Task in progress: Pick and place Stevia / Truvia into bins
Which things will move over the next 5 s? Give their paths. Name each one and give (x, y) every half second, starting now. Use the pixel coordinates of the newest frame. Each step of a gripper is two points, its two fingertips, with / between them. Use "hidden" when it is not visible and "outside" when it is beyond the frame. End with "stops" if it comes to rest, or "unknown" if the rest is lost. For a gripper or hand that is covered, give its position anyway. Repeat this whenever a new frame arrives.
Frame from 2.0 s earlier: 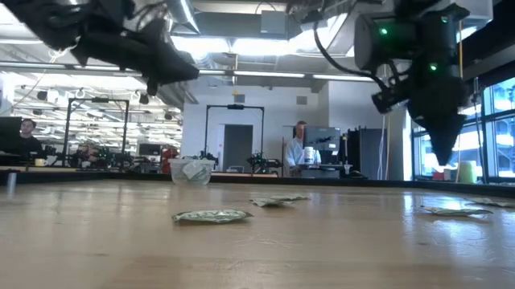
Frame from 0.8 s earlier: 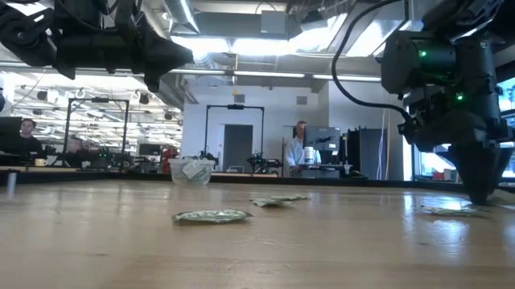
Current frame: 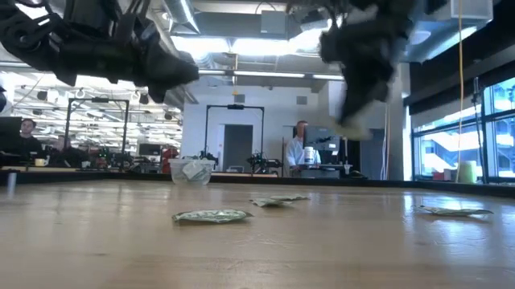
green and white sweetener packet: (351, 130) (276, 32) (274, 10) (272, 8) (270, 15) (250, 56) (212, 128) (198, 158) (195, 168) stops
robot's left gripper: (200, 75)/(198, 70) (236, 71)/(231, 60) (268, 26)/(260, 11) (267, 9)/outside (264, 5)/(263, 4) (247, 60)/(247, 60) (210, 123)/(210, 122) (196, 150)/(197, 150) (186, 157)/(188, 156) (194, 128)/(198, 125) (216, 74)/(215, 67)
robot's right gripper: (339, 124)/(339, 124) (268, 16)/(267, 16) outside outside outside (315, 34)/(311, 48) (322, 74)/(320, 83) (329, 88)/(326, 95) (328, 87)/(325, 95) (329, 87)/(325, 95) (306, 126)/(300, 129)

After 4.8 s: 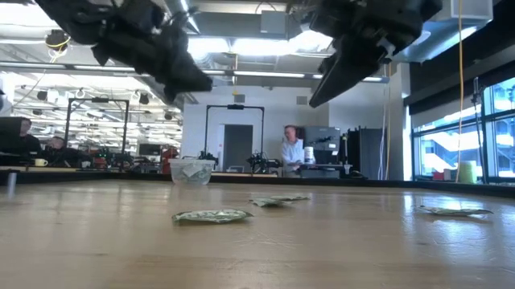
green and white sweetener packet: (455, 211) (455, 211) (455, 211) (453, 210) (451, 209) (449, 208) (447, 207) (434, 202) (378, 201) (365, 201) (365, 201)
robot's left gripper: (212, 89)/(212, 83) (216, 66)/(215, 58) (216, 65)/(214, 57) (216, 66)/(214, 59) (215, 70)/(213, 64) (215, 70)/(213, 64) (215, 72)/(214, 65) (214, 75)/(213, 69) (212, 79)/(211, 73) (210, 86)/(209, 80) (210, 87)/(209, 81)
robot's right gripper: (318, 100)/(311, 105) (306, 174)/(301, 173) (400, 175)/(387, 179) (423, 195)/(406, 197) (428, 219)/(418, 219) (425, 220)/(424, 220) (425, 218)/(424, 218) (418, 208)/(416, 207) (333, 191)/(333, 191) (339, 172)/(338, 172) (383, 182)/(369, 182)

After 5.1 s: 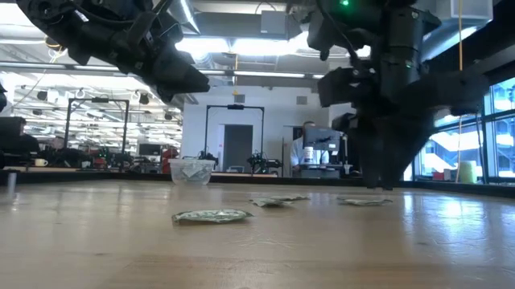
green and white sweetener packet: (365, 201) (373, 200) (331, 154) (289, 108) (254, 68) (245, 57) (235, 46) (232, 50) (230, 58) (223, 79) (209, 120)
robot's left gripper: (209, 88)/(208, 82) (208, 90)/(207, 85) (208, 92)/(208, 87) (213, 89)/(208, 86) (233, 77)/(223, 82) (231, 45)/(219, 48) (228, 39)/(223, 40) (226, 39)/(226, 39) outside (200, 92)/(200, 92) (187, 137)/(187, 137)
robot's right gripper: (386, 188)/(370, 187) (388, 207)/(377, 204) (381, 203)/(379, 203) (320, 146)/(319, 146) (268, 71)/(267, 72) (252, 56)/(252, 57) (247, 50)/(246, 51) (281, 60)/(273, 72) (311, 112)/(304, 111) (335, 105)/(329, 107) (332, 100)/(328, 102)

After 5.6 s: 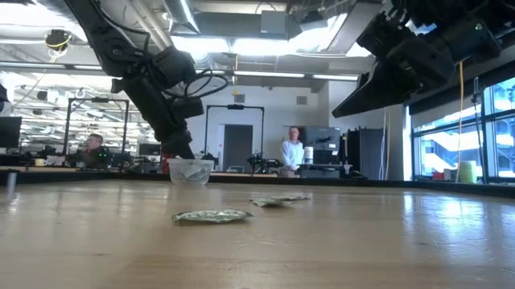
green and white sweetener packet: (289, 198) (289, 198) (289, 198) (289, 198) (287, 197) (284, 195) (281, 193) (279, 165) (246, 104) (239, 93) (236, 92)
robot's left gripper: (194, 159)/(194, 160) (199, 124)/(202, 125) (211, 58)/(208, 50) (199, 41)/(194, 32) (197, 43)/(192, 35) (197, 45)/(192, 37) (197, 48)/(191, 40) (199, 75)/(194, 72) (213, 71)/(205, 79) (230, 86)/(219, 95) (229, 76)/(220, 81)
robot's right gripper: (337, 112)/(333, 114) (337, 111)/(332, 113) (315, 100)/(312, 106) (288, 178)/(290, 178) (305, 195)/(307, 193) (305, 215)/(306, 212) (306, 215)/(306, 215) (302, 185)/(302, 185) (252, 109)/(252, 109) (252, 109)/(252, 109) (245, 108)/(245, 108)

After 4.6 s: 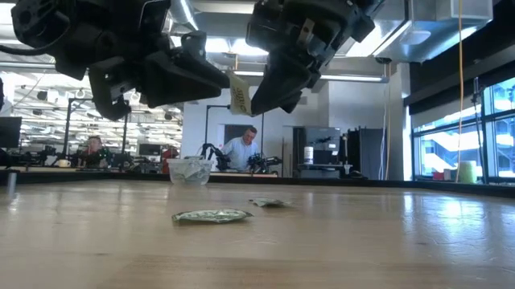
green and white sweetener packet: (239, 93) (235, 92) (233, 92) (223, 100) (199, 117) (187, 131) (188, 141) (189, 151) (190, 160) (190, 165) (190, 165)
robot's left gripper: (230, 85)/(220, 92) (229, 75)/(220, 80) (229, 81)/(227, 82) (230, 81)/(230, 81) (193, 110)/(193, 110) (186, 123)/(186, 123) (198, 145)/(198, 145) (191, 154)/(192, 158) (208, 114)/(210, 113) (226, 123)/(222, 120) (265, 165)/(261, 165)
robot's right gripper: (251, 110)/(251, 110) (244, 108)/(244, 108) (245, 105)/(245, 106) (271, 133)/(270, 137) (293, 122)/(292, 126) (313, 100)/(313, 105) (316, 91)/(316, 97) (318, 94)/(318, 99) (318, 84)/(315, 92) (320, 88)/(317, 94) (328, 98)/(325, 103)

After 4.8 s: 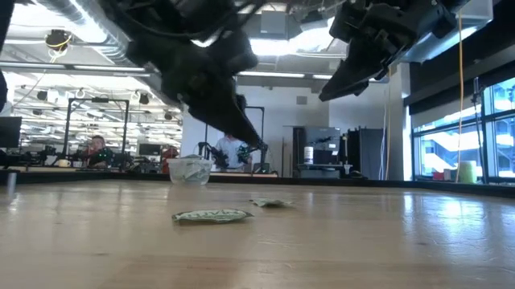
green and white sweetener packet: (271, 203) (271, 203) (267, 201) (257, 197) (226, 105) (196, 138) (192, 165) (192, 166) (192, 167) (192, 167) hidden
robot's left gripper: (259, 144)/(256, 142) (266, 188)/(263, 191) (260, 200)/(258, 203) (251, 196)/(251, 196) (217, 108)/(217, 108) (189, 137)/(189, 137) (187, 167)/(187, 167) (195, 135)/(199, 135) (222, 86)/(218, 82) (205, 156)/(190, 156) (194, 205)/(182, 209)
robot's right gripper: (324, 92)/(321, 98) (331, 100)/(327, 105) (332, 103)/(329, 108) (333, 104)/(329, 108) (333, 104)/(329, 109) (333, 105)/(329, 109) (333, 116)/(329, 120) stops

